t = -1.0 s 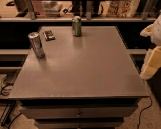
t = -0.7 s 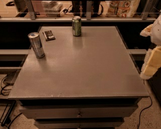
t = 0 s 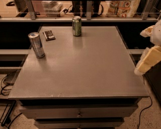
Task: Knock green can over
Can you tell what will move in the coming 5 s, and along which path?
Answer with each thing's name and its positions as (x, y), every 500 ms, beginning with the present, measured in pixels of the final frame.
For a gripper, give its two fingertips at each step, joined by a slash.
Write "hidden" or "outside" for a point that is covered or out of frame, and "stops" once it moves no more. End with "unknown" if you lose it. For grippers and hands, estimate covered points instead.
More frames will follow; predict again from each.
robot gripper: (137, 73)/(138, 66) (127, 62)/(128, 56) (118, 50)/(119, 45) (117, 50)/(119, 45) (111, 46)/(113, 41) (103, 41)/(105, 37) (94, 38)/(96, 34) (86, 37)/(88, 33) (81, 36)/(84, 31) (77, 34)/(79, 30) (73, 33)/(76, 28)

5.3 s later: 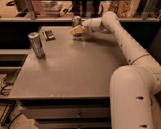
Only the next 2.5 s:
green can: (77, 26) (76, 26) (77, 24) (80, 25) (85, 28) (88, 30)
robot gripper: (70, 32)/(73, 27) (70, 29)/(72, 27) (72, 28)/(73, 26) (76, 31)/(77, 28) (83, 35)/(83, 31) (87, 37)/(87, 34)

